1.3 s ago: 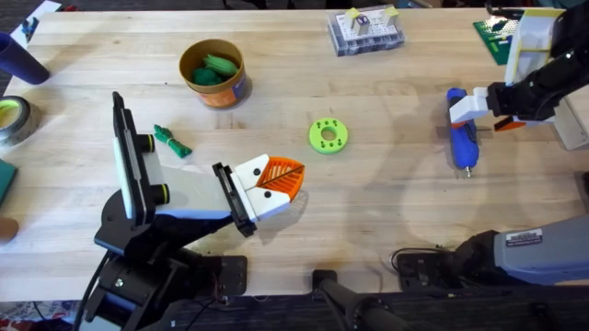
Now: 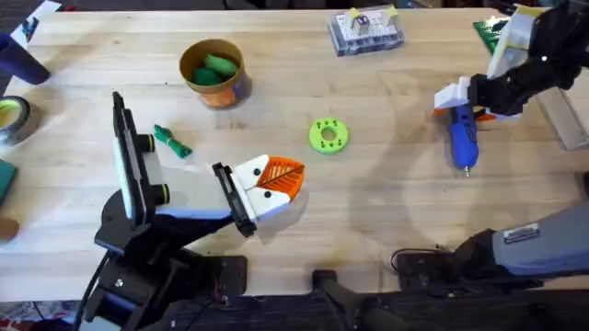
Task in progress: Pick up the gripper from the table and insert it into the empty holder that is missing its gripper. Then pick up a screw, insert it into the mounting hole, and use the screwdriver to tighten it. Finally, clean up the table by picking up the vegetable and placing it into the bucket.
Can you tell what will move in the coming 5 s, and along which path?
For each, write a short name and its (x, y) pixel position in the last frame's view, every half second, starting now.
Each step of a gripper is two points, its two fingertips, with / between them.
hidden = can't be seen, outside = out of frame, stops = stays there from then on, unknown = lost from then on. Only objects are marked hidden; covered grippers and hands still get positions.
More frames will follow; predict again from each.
blue electric screwdriver: (462, 130) (460, 130) (478, 105) (498, 60) (441, 26) (373, 11) (324, 24) (294, 42) (267, 60) (252, 72) (252, 74)
robot's right gripper: (437, 112)/(469, 118) (455, 117)/(458, 117) (467, 105)/(467, 105) (528, 12)/(528, 12) outside outside outside (238, 29)/(238, 29) (233, 34)/(233, 34) (233, 45)/(233, 45) (234, 50)/(234, 50)

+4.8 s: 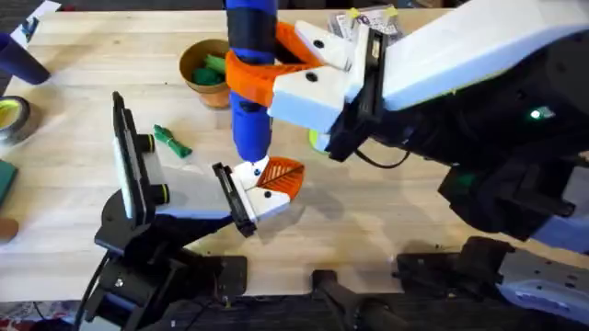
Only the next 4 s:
robot's right gripper: (234, 48)/(234, 48) (235, 55)/(235, 55) (235, 60)/(235, 60) (232, 64)/(232, 64) (231, 66)/(231, 66) (264, 19)/(264, 19) (290, 36)/(290, 36) (375, 85)/(375, 85) (363, 113)/(388, 80)

